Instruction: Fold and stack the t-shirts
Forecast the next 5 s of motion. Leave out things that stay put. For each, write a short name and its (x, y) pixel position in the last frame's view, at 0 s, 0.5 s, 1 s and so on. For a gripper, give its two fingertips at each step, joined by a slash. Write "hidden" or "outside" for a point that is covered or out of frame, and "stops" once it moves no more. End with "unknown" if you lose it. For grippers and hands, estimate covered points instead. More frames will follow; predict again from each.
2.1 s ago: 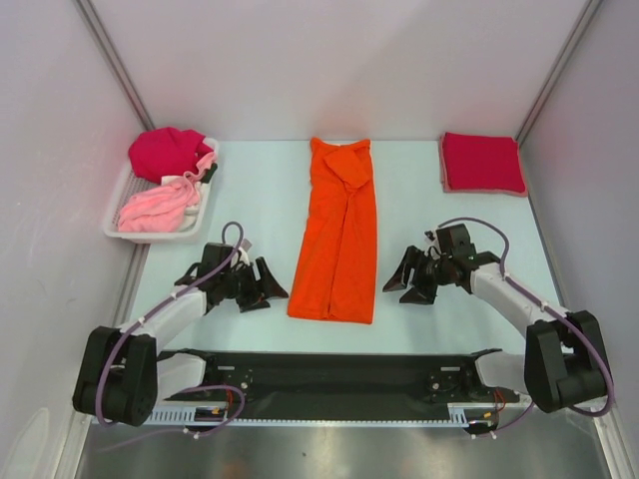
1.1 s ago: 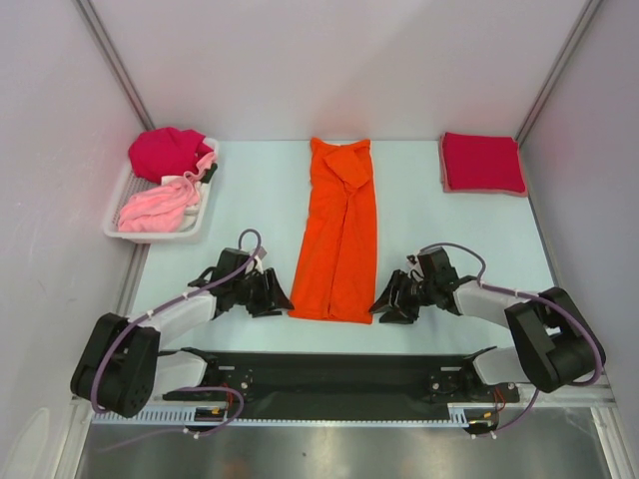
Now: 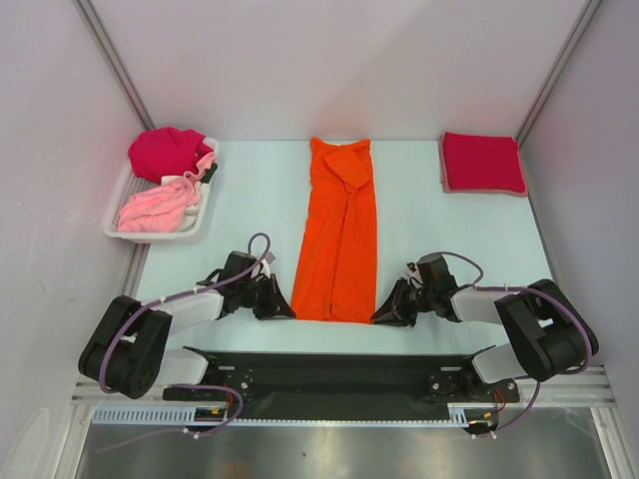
orange t-shirt: (337, 236) (339, 243) (340, 251) (339, 232) (339, 218) stops
robot's left gripper: (295, 315)/(295, 315) (303, 333)/(303, 333) (310, 339)/(310, 339) (311, 286)/(311, 286) (308, 233)/(308, 233) (310, 218)/(310, 218) (310, 214)/(310, 214) (294, 200)/(300, 195) (323, 228)/(329, 224) (332, 222)/(336, 218) (315, 212)/(319, 207)
robot's right gripper: (371, 318)/(373, 320) (380, 323)/(380, 323) (386, 337)/(386, 337) (390, 282)/(390, 282) (382, 220)/(382, 220) (376, 211)/(376, 211) (377, 209)/(377, 209) (386, 194)/(390, 198) (364, 223)/(367, 225) (355, 219)/(355, 219) (375, 210)/(376, 212)

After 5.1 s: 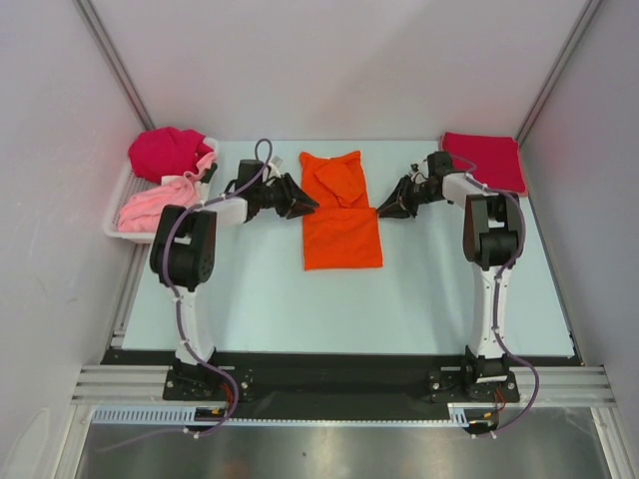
orange t-shirt: (338, 214) (338, 214) (338, 214) (338, 214) (338, 214) (338, 214) (339, 224) (340, 258) (341, 264) stops
robot's left gripper: (315, 210)/(319, 206) (326, 257)/(330, 253) (306, 275)/(312, 270) (297, 284)/(305, 270) (302, 276)/(307, 265) (307, 269)/(307, 269) (306, 277)/(306, 277) (302, 321)/(302, 321) (295, 328)/(302, 317) (294, 243)/(309, 233) (293, 209)/(305, 201)
robot's right gripper: (377, 213)/(379, 216) (357, 245)/(361, 249) (380, 266)/(386, 273) (379, 263)/(385, 274) (375, 258)/(379, 266) (375, 259)/(377, 264) (377, 273)/(377, 273) (383, 313)/(383, 313) (385, 310)/(397, 320) (372, 219)/(384, 229) (361, 196)/(368, 202)

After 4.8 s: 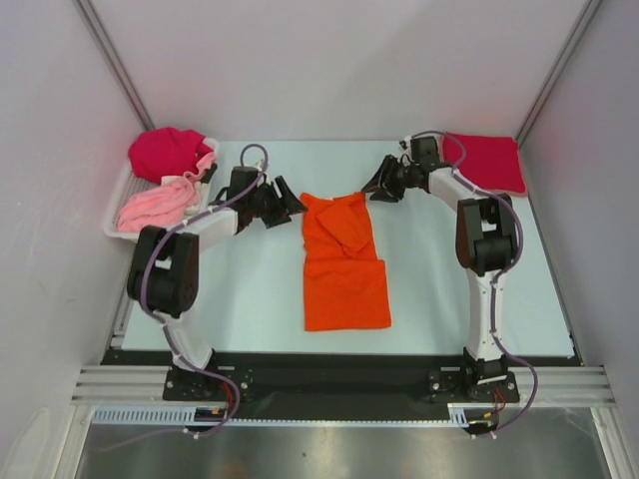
orange t-shirt: (341, 264) (341, 264) (342, 264) (344, 259) (344, 254) (345, 251) stops
robot's left gripper: (291, 218)/(306, 209) (297, 212)/(307, 205) (301, 204)/(310, 197) (308, 195)/(308, 194) (306, 184)/(312, 178) (306, 186)/(312, 180) (307, 184)/(310, 182) (308, 185)/(310, 183) (288, 185)/(299, 177) (287, 257)/(298, 247) (310, 301)/(317, 290)
robot's right gripper: (363, 192)/(370, 198) (360, 197)/(367, 203) (360, 193)/(362, 195) (359, 183)/(359, 183) (363, 175)/(367, 180) (361, 177)/(363, 180) (361, 177)/(361, 177) (358, 174)/(359, 176) (379, 166)/(384, 175) (391, 226)/(403, 236) (393, 283)/(402, 297)

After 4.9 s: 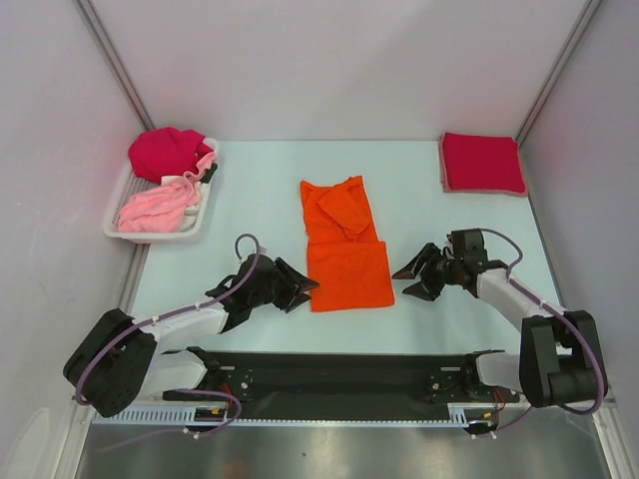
orange t-shirt: (345, 247) (345, 247) (345, 247) (345, 247) (345, 248) (345, 252) (343, 263) (340, 253) (338, 233) (338, 227) (338, 226)
robot's left gripper: (309, 295)/(317, 284) (308, 311)/(314, 299) (311, 313)/(315, 304) (312, 311)/(313, 308) (312, 308)/(312, 308) (312, 309)/(312, 309) (313, 326)/(313, 326) (299, 270)/(299, 270) (294, 212)/(294, 212) (297, 198)/(297, 198) (297, 198)/(297, 198)
robot's right gripper: (393, 276)/(403, 289) (394, 288)/(402, 303) (393, 295)/(398, 308) (388, 297)/(392, 306) (388, 298)/(389, 301) (390, 302)/(390, 302) (388, 314)/(388, 314) (378, 253)/(378, 253) (367, 196)/(367, 196) (367, 189)/(367, 189) (366, 194)/(366, 194)

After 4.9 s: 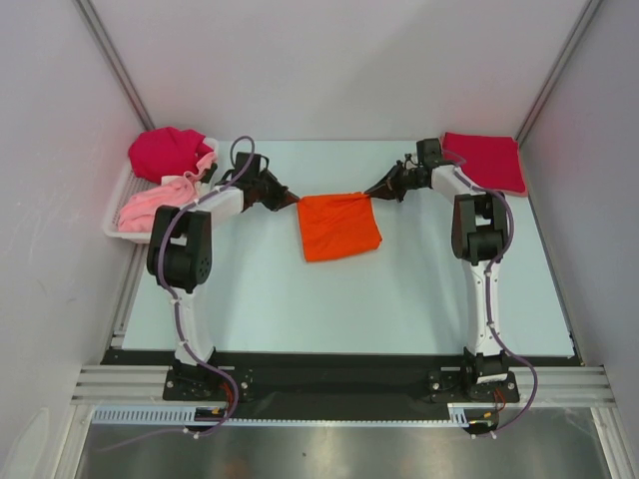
robot's left gripper: (297, 199)/(297, 199) (288, 196)/(290, 194) (296, 185)/(300, 181) (323, 209)/(325, 206) (309, 187)/(311, 184) (304, 166)/(309, 162) (325, 245)/(329, 242) (325, 219)/(329, 216) (337, 238)/(340, 235) (325, 224)/(330, 221) (299, 248)/(305, 244)
robot's right gripper: (366, 195)/(366, 195) (361, 181)/(364, 188) (362, 184)/(364, 189) (336, 197)/(337, 199) (341, 181)/(342, 183) (375, 168)/(377, 173) (352, 233)/(354, 236) (354, 212)/(355, 215) (372, 238)/(374, 240) (360, 212)/(362, 215) (374, 237)/(378, 243)

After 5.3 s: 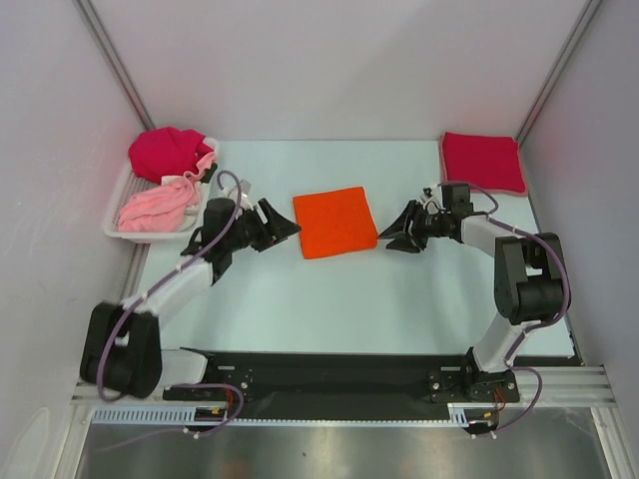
orange t-shirt: (334, 223) (334, 223) (334, 223) (334, 223) (333, 222) (327, 223) (325, 223) (323, 224) (322, 225) (322, 227) (330, 236)
robot's left gripper: (288, 236)/(300, 229) (333, 273)/(345, 252) (366, 261)/(373, 241) (363, 257)/(368, 238) (362, 248)/(364, 244) (343, 255)/(343, 254) (340, 245)/(340, 244) (336, 245)/(336, 244) (334, 244)/(334, 243) (333, 247)/(333, 246) (326, 279)/(331, 267)
robot's right gripper: (381, 236)/(387, 245) (415, 223)/(427, 236) (434, 218)/(447, 231) (432, 207)/(444, 221) (413, 196)/(427, 212) (374, 208)/(386, 222) (358, 224)/(370, 238) (351, 223)/(359, 242) (345, 225)/(355, 243) (343, 221)/(349, 233) (359, 234)/(359, 234)

